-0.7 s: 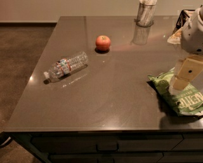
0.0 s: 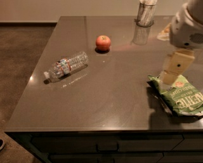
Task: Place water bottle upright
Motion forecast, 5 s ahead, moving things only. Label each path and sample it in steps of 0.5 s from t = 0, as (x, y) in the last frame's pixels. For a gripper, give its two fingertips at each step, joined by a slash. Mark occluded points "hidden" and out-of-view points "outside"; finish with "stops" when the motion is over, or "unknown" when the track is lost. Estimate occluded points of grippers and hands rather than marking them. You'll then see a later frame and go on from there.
clear plastic water bottle: (67, 66) (67, 66) (67, 66) (67, 66) (67, 66) (67, 66) (67, 66) (70, 63) (72, 59) (76, 54) (81, 43)
robot gripper: (164, 87)/(159, 37) (134, 76)/(126, 30) (106, 71)/(97, 29) (86, 75)/(76, 38) (76, 78)/(64, 47) (72, 80)/(60, 55) (71, 80)/(61, 60) (73, 74)/(67, 57) (75, 68)/(72, 53) (77, 61)/(77, 48) (78, 50)/(81, 37)

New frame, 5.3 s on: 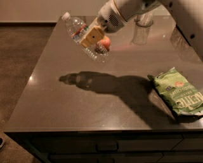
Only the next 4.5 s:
clear plastic water bottle: (86, 39) (90, 36) (93, 36) (94, 40) (94, 43) (92, 47) (90, 51) (89, 52) (88, 53) (88, 54)
robot gripper: (81, 45)/(86, 32) (84, 42)/(90, 30) (87, 42)/(94, 31) (88, 46)/(94, 35) (87, 49)/(94, 39) (85, 53)/(92, 43) (84, 56)/(91, 46) (82, 58)/(90, 48) (81, 59)/(89, 49) (78, 65)/(94, 44)

